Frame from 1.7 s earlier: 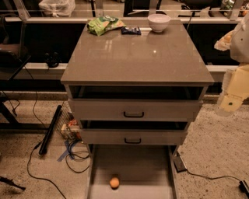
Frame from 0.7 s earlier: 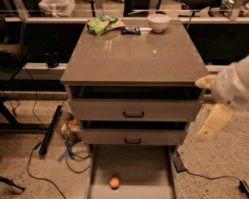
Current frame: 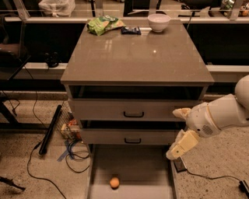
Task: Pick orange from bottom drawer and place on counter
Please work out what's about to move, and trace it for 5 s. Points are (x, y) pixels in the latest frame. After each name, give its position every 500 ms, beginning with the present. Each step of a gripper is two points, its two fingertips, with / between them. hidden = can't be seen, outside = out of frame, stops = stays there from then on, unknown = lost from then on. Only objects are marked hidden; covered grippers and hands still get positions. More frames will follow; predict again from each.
robot gripper: (168, 157)/(174, 113) (159, 166)/(165, 124) (149, 175)/(156, 136) (147, 175)/(156, 137) (143, 180)/(153, 143) (141, 183)/(153, 148) (139, 184)/(151, 150) (137, 186)/(147, 152) (133, 189)/(141, 155) (132, 190)/(139, 156) (130, 192)/(135, 158)

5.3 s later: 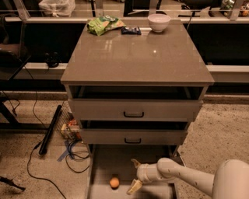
orange: (114, 183) (114, 183) (114, 183) (114, 183) (114, 183) (114, 183) (114, 183) (118, 182) (120, 182) (122, 180) (127, 177)
robot gripper: (128, 193)/(132, 160) (123, 195)/(126, 161) (119, 196)/(121, 163) (116, 197)/(118, 165) (115, 197)/(116, 166) (113, 191)/(114, 174) (112, 189)/(112, 176) (116, 189)/(115, 176) (119, 189)/(118, 175) (120, 187)/(119, 174) (125, 184)/(125, 170)

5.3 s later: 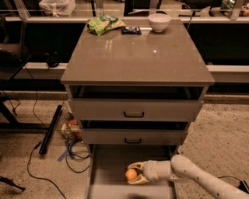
orange: (131, 175) (142, 168) (156, 157) (160, 154) (172, 143) (186, 129) (189, 124) (205, 112) (217, 99) (221, 85) (217, 59)
robot gripper: (128, 182)/(128, 167) (138, 175)/(139, 160) (151, 165)/(154, 149) (156, 162)/(158, 145) (167, 150)/(170, 134) (179, 136)/(183, 119) (183, 132)/(187, 115) (198, 120)/(203, 103) (209, 106)/(215, 90) (212, 91)/(219, 76) (207, 65)/(215, 50)

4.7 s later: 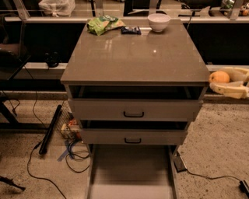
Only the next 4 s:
orange: (219, 79) (212, 54) (193, 45) (176, 41) (169, 42) (158, 46) (150, 47) (150, 47) (152, 45)
robot gripper: (210, 86)/(217, 70) (202, 60)/(210, 45) (184, 51)/(191, 37) (168, 47)/(175, 34) (161, 47)/(168, 36) (151, 51)/(157, 41) (144, 52)/(150, 43) (143, 50)/(150, 42) (145, 48)/(152, 40)

